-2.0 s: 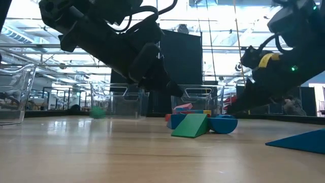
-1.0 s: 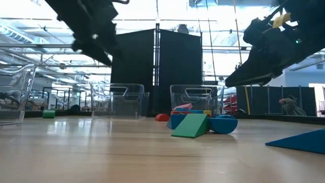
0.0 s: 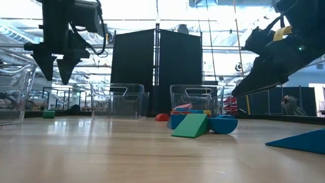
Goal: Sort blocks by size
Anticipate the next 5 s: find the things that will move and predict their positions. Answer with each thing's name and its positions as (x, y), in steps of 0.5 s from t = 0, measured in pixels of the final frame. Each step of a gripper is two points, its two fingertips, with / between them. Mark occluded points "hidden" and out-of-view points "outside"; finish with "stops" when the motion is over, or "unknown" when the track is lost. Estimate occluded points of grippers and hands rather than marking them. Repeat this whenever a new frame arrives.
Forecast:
small green half-round block: (49, 114) (49, 114) (49, 114) (49, 114) (49, 114) (50, 114) (50, 114) (56, 100) (79, 73) (102, 65) (115, 80)
robot's left gripper: (49, 80)/(64, 84) (46, 84)/(62, 87) (48, 92)/(65, 96) (45, 106)/(62, 108) (37, 117)/(57, 119) (44, 118)/(62, 119) (50, 118)/(58, 118) (51, 105)/(58, 105) (82, 73)/(87, 71) (103, 68)/(108, 67) (115, 83)/(120, 82)
robot's right gripper: (233, 93)/(233, 95) (238, 95)/(237, 97) (240, 95)/(239, 97) (247, 102)/(246, 103) (247, 101)/(246, 102) (247, 101)/(246, 102) (247, 101)/(246, 102) (247, 104)/(247, 105) (245, 111)/(245, 111) stops

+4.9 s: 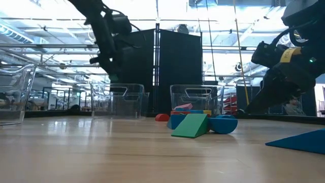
small green half-round block: (114, 77) (118, 93) (120, 103) (120, 108) (120, 113) stops
small blue half-round block: (223, 119) (223, 119) (223, 119) (223, 119) (223, 119) (223, 119) (223, 119) (223, 119) (223, 119) (221, 109) (216, 84)
robot's left gripper: (115, 79)/(119, 78) (119, 96)/(123, 96) (120, 104)/(125, 103) (119, 103)/(125, 103) (120, 101)/(128, 102) (134, 76)/(140, 76) (154, 59)/(156, 55) (155, 65)/(155, 63) (158, 68)/(158, 66) (157, 69)/(157, 66) (174, 76)/(172, 78)
robot's right gripper: (245, 111)/(245, 111) (246, 112)/(245, 112) (246, 112)/(245, 112) (246, 112)/(245, 112) (246, 112)/(245, 112) (246, 112)/(246, 111) (245, 117)/(241, 111) (225, 115)/(220, 109) (226, 121)/(220, 117) (224, 124)/(221, 122) (218, 107)/(214, 110)

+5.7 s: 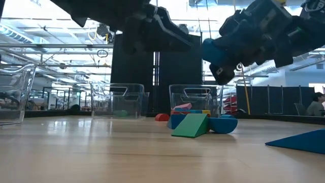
small blue half-round block: (211, 50) (205, 48) (204, 46) (204, 45) (186, 47) (161, 49) (145, 65) (132, 86) (120, 106) (117, 113) (117, 113)
robot's left gripper: (192, 38)/(190, 46) (207, 42)/(207, 52) (208, 41)/(207, 51) (207, 46)/(206, 50) (200, 48)/(201, 51) (161, 47)/(162, 48) (127, 72)/(129, 74) (120, 90)/(122, 90) (116, 105)/(118, 105) (115, 100)/(120, 102) (129, 75)/(134, 74)
robot's right gripper: (210, 46)/(204, 56) (201, 46)/(195, 56) (202, 45)/(197, 55) (203, 44)/(197, 55) (204, 44)/(194, 61) (216, 77)/(208, 92) (223, 100)/(217, 110) (218, 91)/(212, 103) (216, 88)/(210, 100) (213, 91)/(208, 101) (213, 102)/(210, 110)

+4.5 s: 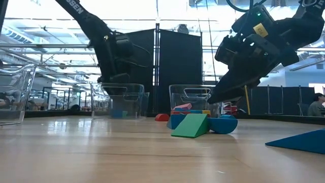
small green half-round block: (120, 113) (120, 113) (120, 113) (120, 113) (114, 113) (108, 113) (110, 113) stops
small red half-round block: (162, 117) (162, 117) (162, 117) (162, 117) (162, 117) (162, 117) (162, 117) (162, 117) (162, 117) (163, 118) (156, 109)
small blue half-round block: (117, 113) (117, 113) (117, 113) (117, 113) (111, 113) stops
clear plastic bin: (117, 101) (117, 101) (117, 101) (117, 101) (113, 101) stops
robot's left gripper: (115, 100)/(121, 101) (131, 73)/(136, 72) (150, 67)/(157, 62) (163, 88)/(171, 87) (159, 104)/(168, 105) (157, 106)/(167, 108) (163, 97)/(172, 100) (161, 108)/(169, 113) (160, 115)/(167, 118) (163, 116)/(166, 118) (165, 109)/(167, 113)
robot's right gripper: (213, 91)/(208, 101) (213, 102)/(210, 111) (201, 91)/(200, 100) (201, 91)/(201, 100) (206, 98)/(205, 106) (207, 100)/(206, 107) (207, 100)/(206, 107) (208, 99)/(206, 107) (209, 100)/(207, 108) (209, 101)/(208, 109) (206, 100)/(206, 108)

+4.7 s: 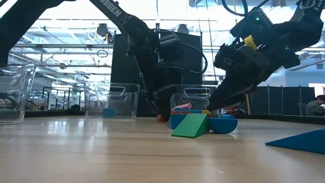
small red half-round block: (164, 118) (151, 103) (138, 88) (127, 79) (127, 95) (127, 111) (125, 113) (123, 113) stops
clear plastic bin: (112, 101) (112, 101) (112, 101) (112, 101) (112, 101) (112, 101) (109, 101) (105, 101) stops
robot's left gripper: (164, 116)/(167, 118) (167, 93)/(168, 95) (142, 63)/(144, 65) (123, 79)/(126, 80) (111, 100)/(114, 101) (109, 97)/(114, 99) (111, 93)/(117, 95) (114, 96)/(120, 98) (117, 85)/(123, 88) (136, 62)/(140, 62) (162, 40)/(164, 37)
robot's right gripper: (209, 101)/(207, 109) (206, 100)/(206, 108) (208, 99)/(207, 108) (210, 101)/(209, 109) (211, 103)/(210, 111) (214, 106)/(212, 113) (214, 106)/(212, 114) (214, 106)/(212, 114) (213, 106)/(211, 113) (225, 108)/(226, 111) (226, 107)/(232, 106)

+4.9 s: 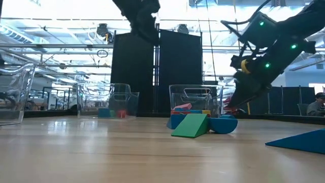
small blue half-round block: (227, 119) hidden hidden (232, 106) (222, 85) (215, 68) (215, 62) (215, 57) (205, 56) (171, 49) (145, 59)
robot's left gripper: (156, 45)/(159, 43) (166, 39)/(169, 35) (165, 61)/(168, 58) (174, 55)/(177, 51) (184, 47)/(181, 51) (197, 55)/(195, 63) (218, 51)/(217, 62) (218, 52)/(218, 58) (209, 56)/(211, 59) (171, 48)/(172, 49) (135, 58)/(137, 58)
robot's right gripper: (229, 107)/(235, 106) (223, 120)/(231, 118) (225, 125)/(231, 123) (229, 120)/(233, 120) (214, 73)/(213, 82) (212, 58)/(209, 69) (213, 54)/(209, 66) (214, 51)/(209, 63) (212, 50)/(207, 64) (217, 62)/(213, 76) (220, 65)/(215, 79)

